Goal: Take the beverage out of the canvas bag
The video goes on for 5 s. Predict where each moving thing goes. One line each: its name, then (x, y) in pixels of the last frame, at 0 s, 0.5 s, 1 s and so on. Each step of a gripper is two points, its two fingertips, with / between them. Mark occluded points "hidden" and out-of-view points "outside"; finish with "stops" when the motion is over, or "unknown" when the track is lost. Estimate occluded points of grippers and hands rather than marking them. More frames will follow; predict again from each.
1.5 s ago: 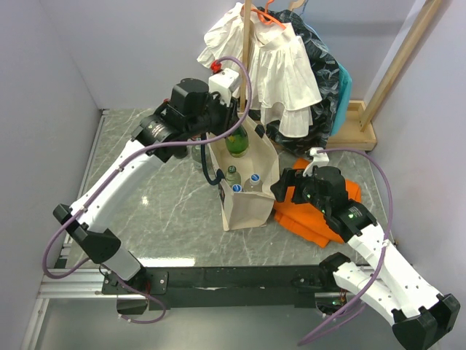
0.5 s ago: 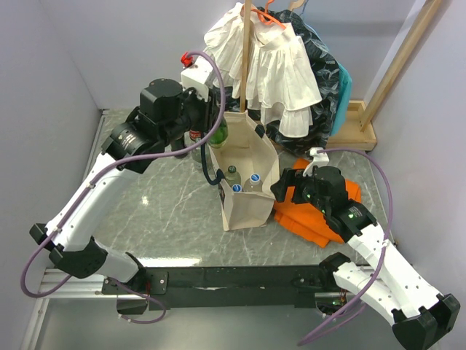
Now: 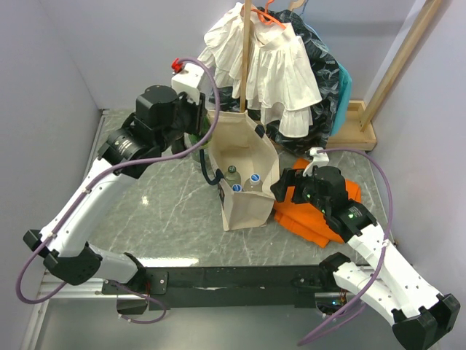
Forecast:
green glass bottle: (199, 130) (186, 135) (173, 141) (169, 149) (172, 152) (175, 153) (177, 154) (179, 155) (181, 156) stops
robot's left gripper: (197, 106)/(205, 110) (174, 106)/(183, 108) (162, 119)/(170, 120) (162, 131)/(170, 131) (164, 135)/(171, 135) (168, 135)/(175, 135) (170, 137)/(177, 137) (172, 140)/(178, 140) (176, 140)/(183, 140) stops

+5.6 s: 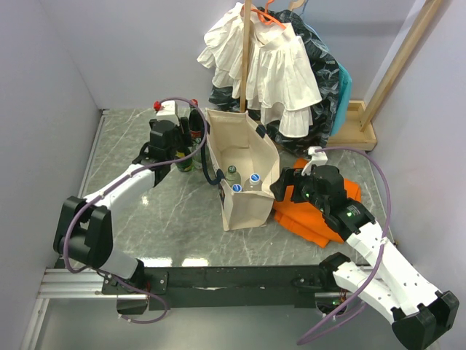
robot's left gripper: (170, 132)/(188, 131) (164, 124)/(184, 123) (167, 110)/(189, 111) (192, 109)/(212, 113) (203, 116)/(221, 121) (201, 114)/(219, 119) (201, 116)/(219, 122) (201, 116)/(219, 122) (204, 118)/(221, 124) (212, 118)/(228, 124) (223, 116)/(239, 124)
robot's right gripper: (271, 186)/(294, 184) (268, 188)/(291, 185) (267, 192)/(291, 188) (262, 196)/(288, 191) (266, 194)/(293, 190) (265, 188)/(293, 182) (250, 181)/(277, 172) (243, 185)/(269, 173) (242, 201)/(268, 189) (241, 205)/(267, 193) (244, 208)/(270, 196)

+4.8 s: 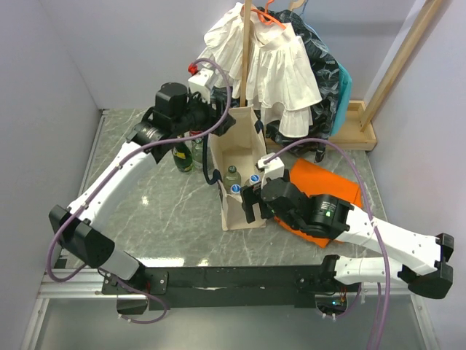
robot's left gripper: (219, 115)/(235, 121) (222, 125)/(239, 131) (222, 123)/(240, 130) (222, 122)/(240, 130) (224, 124)/(241, 131) (229, 132)/(245, 141) (229, 144)/(245, 152) (229, 156)/(244, 163) (228, 162)/(242, 168) (227, 170)/(240, 176) (231, 167)/(237, 170)
robot's right gripper: (243, 205)/(269, 193) (245, 210)/(271, 198) (248, 187)/(276, 176) (240, 182)/(268, 170) (245, 191)/(272, 181) (244, 197)/(271, 187) (242, 199)/(269, 189) stops

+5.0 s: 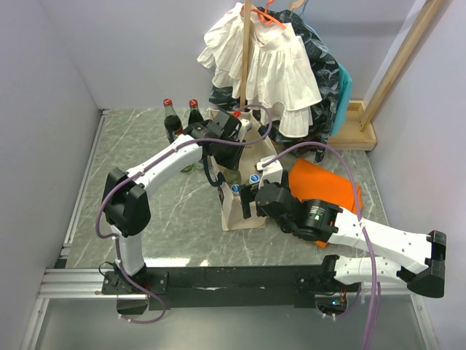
clear glass bottle: (233, 179) (233, 178) (233, 177) (233, 174) (236, 168) (236, 166) (236, 163) (237, 160) (236, 154) (235, 147) (233, 141)
robot's left gripper: (231, 167)/(237, 170) (232, 167)/(237, 170) (232, 166)/(238, 168) (234, 161)/(239, 164) (236, 155)/(241, 158) (236, 152)/(242, 155) (236, 150)/(242, 153) (237, 146)/(243, 149) (236, 144)/(242, 148) (234, 134)/(240, 138) (231, 123)/(238, 126)
robot's right gripper: (242, 200)/(268, 190) (243, 199)/(270, 190) (244, 199)/(271, 190) (244, 199)/(271, 190) (245, 199)/(272, 190) (247, 197)/(274, 189) (249, 193)/(277, 185) (254, 188)/(283, 179) (258, 185)/(287, 177) stops

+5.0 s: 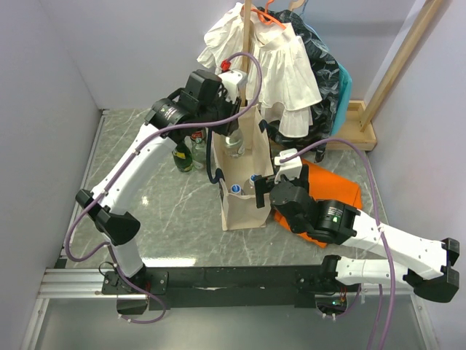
clear glass bottle: (233, 140) (229, 136) (222, 131) (207, 132) (197, 140) (195, 150) (192, 155) (193, 159) (196, 160) (199, 162) (203, 166)
robot's left gripper: (231, 123)/(238, 126) (226, 118)/(233, 122) (218, 109)/(226, 113) (205, 106)/(213, 110) (194, 117)/(202, 120) (194, 129)/(202, 132) (187, 137)/(194, 139) (190, 146)/(197, 147) (193, 149)/(200, 150) (196, 149)/(203, 150) (199, 156)/(205, 157)

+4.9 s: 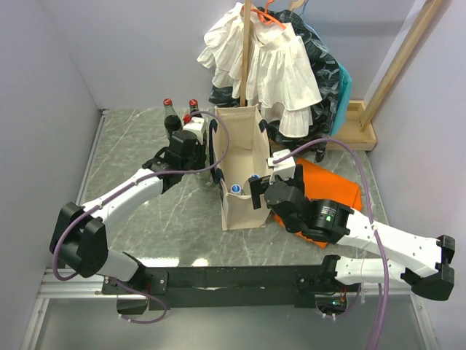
robot's left gripper: (199, 156)/(205, 157) (202, 155)/(208, 156) (203, 153)/(210, 154) (202, 152)/(212, 154) (201, 149)/(214, 152) (197, 142)/(216, 145) (193, 136)/(215, 140) (191, 133)/(215, 138) (185, 136)/(209, 142) (199, 136)/(220, 145) (228, 150)/(245, 163)
robot's right gripper: (255, 186)/(284, 178) (256, 187)/(284, 179) (256, 186)/(285, 178) (256, 186)/(285, 178) (256, 186)/(285, 178) (256, 186)/(285, 178) (256, 186)/(285, 178) (253, 184)/(282, 175) (256, 183)/(285, 174) (264, 179)/(294, 173) (264, 187)/(294, 183)

